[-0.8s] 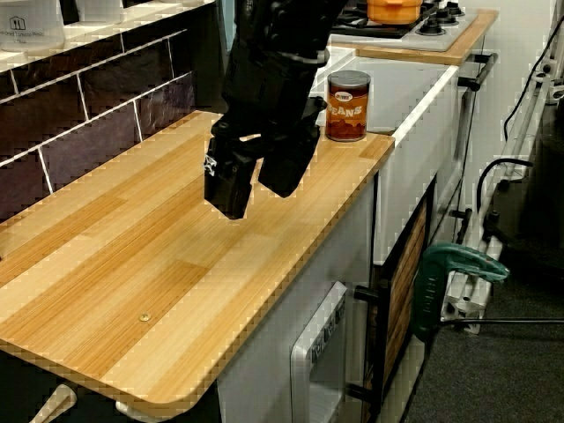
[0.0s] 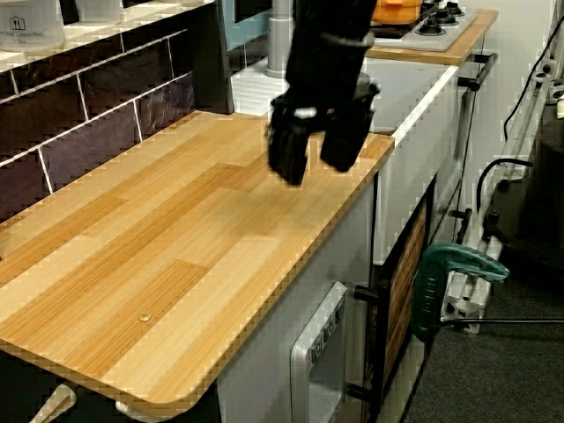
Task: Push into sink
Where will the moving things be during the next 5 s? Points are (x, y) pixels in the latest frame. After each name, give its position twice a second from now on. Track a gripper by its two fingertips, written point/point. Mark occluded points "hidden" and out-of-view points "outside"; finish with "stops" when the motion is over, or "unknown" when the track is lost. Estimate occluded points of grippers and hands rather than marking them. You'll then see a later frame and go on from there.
orange can of beans: (347, 106) (347, 106) (347, 106) (347, 106) (345, 106) (343, 106) (341, 106) (338, 105) (334, 105) (330, 104) hidden
black robot gripper: (292, 182)/(336, 168) (320, 156)/(356, 145) (345, 135)/(376, 127) (364, 121)/(394, 116) (362, 119)/(391, 115) (353, 120)/(383, 118) (344, 121)/(375, 120) (337, 121)/(370, 119) (330, 121)/(366, 117) (324, 120)/(362, 115) (324, 116)/(363, 111)

